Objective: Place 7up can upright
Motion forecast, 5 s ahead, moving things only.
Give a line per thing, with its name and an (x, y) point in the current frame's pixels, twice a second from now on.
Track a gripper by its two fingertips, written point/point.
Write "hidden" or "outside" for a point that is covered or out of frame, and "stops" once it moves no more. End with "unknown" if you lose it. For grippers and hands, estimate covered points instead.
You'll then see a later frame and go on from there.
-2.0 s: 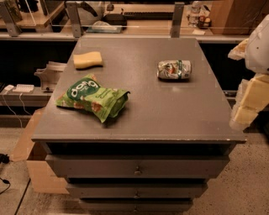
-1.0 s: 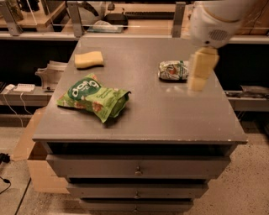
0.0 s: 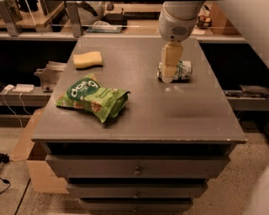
silver and green 7up can: (174, 70) (174, 70) (174, 70) (174, 70) (174, 70) (174, 70) (174, 70) (175, 70) (174, 68) (171, 60) (168, 53)
robot gripper: (167, 81)/(164, 37) (168, 83)/(165, 43) (168, 86)/(166, 50) (170, 86)/(168, 53) (171, 86)/(169, 55) (171, 86)/(169, 57) (169, 84)/(169, 61) (169, 81)/(169, 65) (167, 79)/(168, 63) (165, 72)/(165, 56) (160, 63)/(161, 48)

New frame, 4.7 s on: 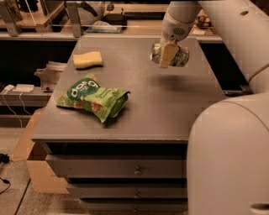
silver and green 7up can: (170, 55) (167, 52) (165, 51) (164, 51) (165, 51) (166, 51) (167, 54) (168, 58) (169, 61) (171, 61) (172, 60)
robot gripper: (163, 66)/(163, 51) (159, 62)/(160, 47) (156, 60)/(158, 45) (154, 59)/(156, 44) (154, 56)/(157, 42) (156, 53)/(160, 40) (157, 55)/(161, 43) (158, 59)/(163, 47) (159, 61)/(164, 50) (161, 61)/(166, 50) (162, 61)/(166, 50)

